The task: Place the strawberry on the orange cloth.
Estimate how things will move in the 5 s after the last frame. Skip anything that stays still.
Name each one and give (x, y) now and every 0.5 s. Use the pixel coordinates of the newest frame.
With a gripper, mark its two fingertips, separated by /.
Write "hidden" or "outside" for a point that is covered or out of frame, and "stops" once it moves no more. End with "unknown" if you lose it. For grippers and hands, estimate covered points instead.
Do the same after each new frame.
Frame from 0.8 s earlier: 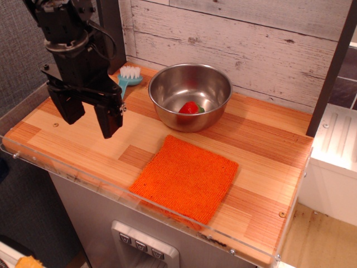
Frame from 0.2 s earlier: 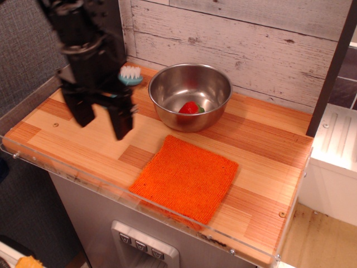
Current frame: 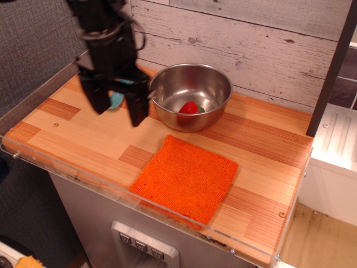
red strawberry: (191, 112) (191, 112) (191, 112) (183, 112) (175, 113) (165, 88) (145, 82) (156, 124) (167, 167) (179, 175) (172, 181)
steel bowl: (190, 97) (190, 97) (190, 97) (192, 100) (184, 102) stops
black gripper: (102, 111)/(137, 124) (135, 94)/(170, 106) (160, 89)/(195, 104) (164, 107)/(198, 120) (158, 112)/(189, 124) (150, 93)/(182, 101) (131, 90)/(165, 98) (140, 125)/(175, 138) (149, 159)/(185, 178) (143, 158)/(181, 180) (112, 123)/(152, 140)

